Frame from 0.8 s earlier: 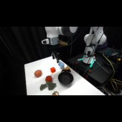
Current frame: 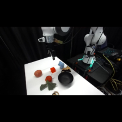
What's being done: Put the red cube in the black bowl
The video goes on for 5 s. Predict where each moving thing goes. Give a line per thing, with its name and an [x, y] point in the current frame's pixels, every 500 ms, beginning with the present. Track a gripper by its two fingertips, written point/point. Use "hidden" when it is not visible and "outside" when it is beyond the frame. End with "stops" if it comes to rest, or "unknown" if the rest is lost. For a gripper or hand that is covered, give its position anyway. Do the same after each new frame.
red cube: [53, 70] [53, 70] [53, 70] [53, 70] [53, 70] [53, 70] [53, 70] [54, 69] [57, 68] [63, 72] [65, 75]
robot gripper: [50, 57]/[54, 60] [49, 59]/[53, 62] [49, 61]/[52, 64] [50, 63]/[53, 67] [52, 66]/[55, 69] [52, 68]/[55, 71] [53, 69]/[54, 71] [54, 67]/[55, 69] [57, 66]/[59, 69] [62, 70]/[65, 73] [63, 72]/[67, 76]

